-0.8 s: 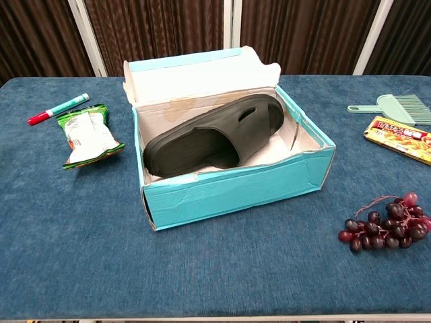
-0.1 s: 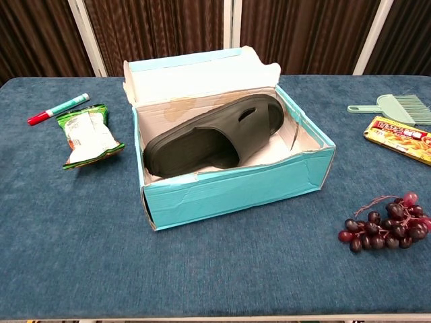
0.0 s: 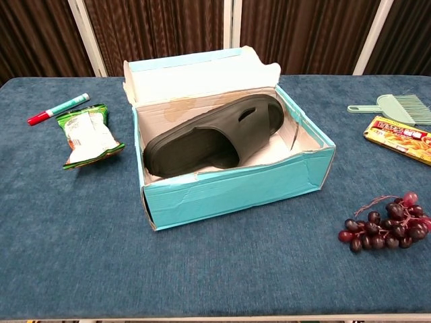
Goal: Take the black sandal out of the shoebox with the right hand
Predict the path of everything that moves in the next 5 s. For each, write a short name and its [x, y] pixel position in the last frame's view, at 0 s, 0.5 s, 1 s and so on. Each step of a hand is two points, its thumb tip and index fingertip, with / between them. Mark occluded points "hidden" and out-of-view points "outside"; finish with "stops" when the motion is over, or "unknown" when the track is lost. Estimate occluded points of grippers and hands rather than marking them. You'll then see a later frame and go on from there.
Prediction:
black sandal: [214, 137] [214, 137] [214, 137] [214, 137] [214, 137] [214, 137] [220, 137] [218, 123] [211, 115] [214, 58] [347, 28]
white five-fingered robot hand: outside [343, 99]/[309, 33] [259, 125]/[215, 70] [220, 151]/[175, 106] [201, 151]/[160, 112] [195, 156]/[166, 131] [191, 146]/[172, 127] [188, 115]/[171, 92] [180, 106]/[164, 80] [180, 45]/[167, 16] [315, 9]/[308, 0]

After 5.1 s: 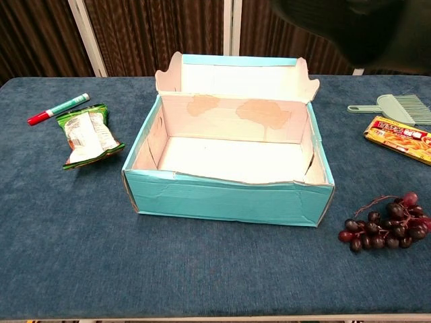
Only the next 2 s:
black sandal: [380, 24] [428, 103] [423, 134] [402, 140] [387, 143]
white five-fingered robot hand: [349, 3]/[343, 0] [418, 86]/[414, 52] [406, 123]/[399, 93] [386, 129]/[375, 81] [404, 98]/[390, 3]

